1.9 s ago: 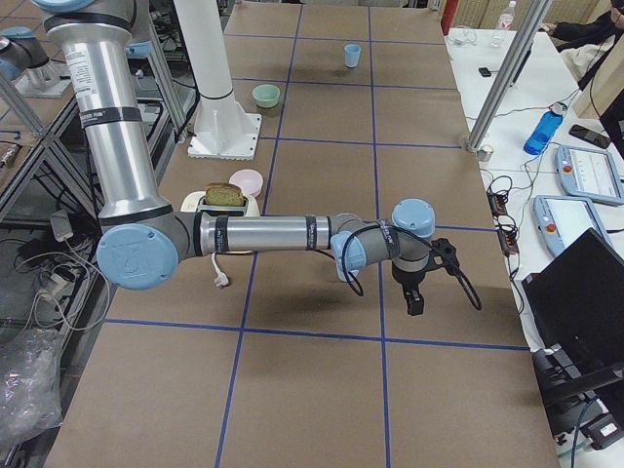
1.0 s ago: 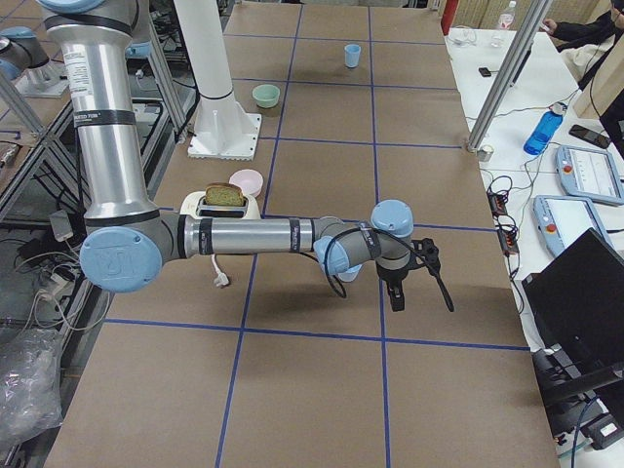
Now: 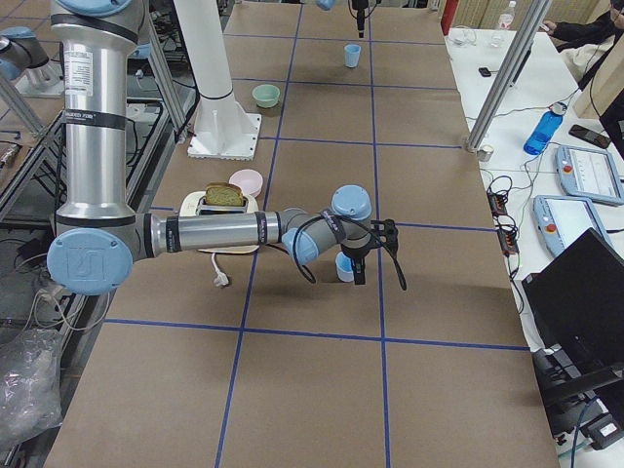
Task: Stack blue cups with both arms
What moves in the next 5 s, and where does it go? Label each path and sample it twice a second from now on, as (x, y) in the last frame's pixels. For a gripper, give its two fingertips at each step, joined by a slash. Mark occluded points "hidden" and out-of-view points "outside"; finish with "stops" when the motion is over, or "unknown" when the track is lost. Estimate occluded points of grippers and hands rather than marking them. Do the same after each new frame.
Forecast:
light blue cup: (352, 56) (352, 56) (352, 56) (352, 56) (352, 56) (352, 56) (352, 56) (352, 56) (352, 56) (348, 74) (345, 91)
light blue cup: (347, 267) (347, 267) (347, 267) (347, 267) (347, 267) (347, 267) (347, 267) (347, 267) (347, 267) (362, 248) (376, 229)
robot's left gripper: (361, 30)/(360, 38) (357, 39)/(355, 47) (356, 41)/(354, 49) (355, 42)/(353, 50) (353, 45)/(351, 53) (353, 45)/(351, 53) (353, 47)/(351, 53) (352, 52)/(352, 52) (351, 52)/(351, 52) (356, 49)/(356, 50) (352, 72)/(352, 72)
robot's right gripper: (356, 253)/(359, 281) (358, 255)/(362, 282) (357, 258)/(360, 285) (356, 260)/(359, 287) (353, 260)/(356, 288) (349, 259)/(352, 286) (347, 260)/(350, 286) (347, 262)/(351, 287) (349, 273)/(349, 280) (351, 271)/(351, 272) (368, 252)/(368, 253)

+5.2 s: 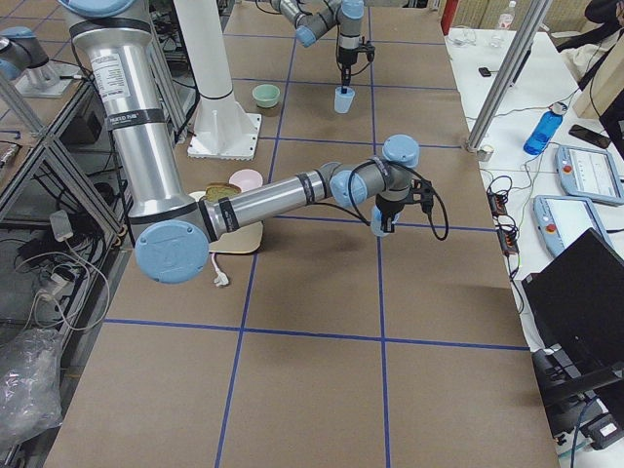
light blue cup: (343, 99) hidden hidden hidden hidden (329, 133) stops
light blue cup: (382, 220) (392, 197) (401, 174) (404, 159) (401, 151) (397, 143) (377, 123) (358, 106) (346, 108) (337, 111) (336, 113)
robot's left gripper: (345, 89)/(345, 89) (331, 117)/(331, 117) (329, 126)/(329, 127) (329, 126)/(330, 127) (330, 123)/(330, 127) (339, 91)/(339, 100) (361, 52)/(358, 60) (368, 24)/(364, 32) (367, 16)/(362, 24) (366, 9)/(361, 16) outside/(363, 7)
robot's right gripper: (380, 234)/(380, 235) (400, 193)/(400, 194) (407, 171)/(407, 172) (406, 169)/(406, 170) (406, 168)/(406, 169) (395, 147)/(395, 148) (371, 119)/(371, 119) (354, 111)/(353, 112) (339, 113)/(339, 114) (335, 115)/(335, 116) (336, 118)/(336, 119)

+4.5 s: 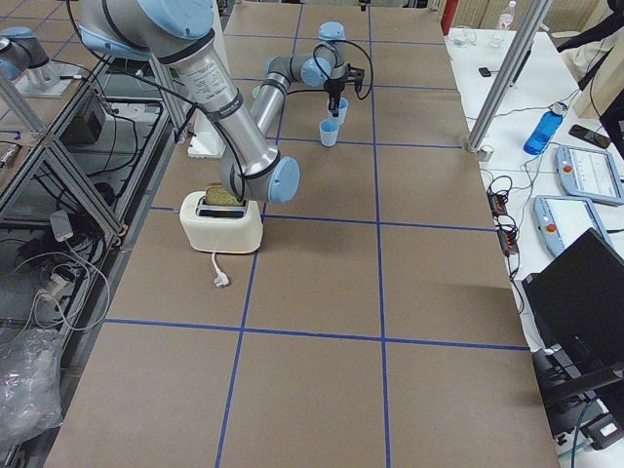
light blue cup: (337, 111) (336, 113) (334, 115) (333, 117) (332, 121) (331, 125) stops
robot's left gripper: (366, 8)/(361, 15) outside/(363, 6) outside/(365, 2) outside/(365, 2) outside/(366, 2) outside/(366, 2) outside/(366, 2) outside/(364, 1) outside stops
robot's right gripper: (336, 116)/(335, 116) (336, 118)/(336, 119) (334, 121)/(334, 121) (332, 121)/(332, 121) (331, 122)/(330, 123) (331, 120)/(330, 122) (337, 114)/(335, 124) (371, 138)/(373, 157) (397, 206)/(405, 231) (407, 272)/(417, 303) (410, 283)/(419, 315)

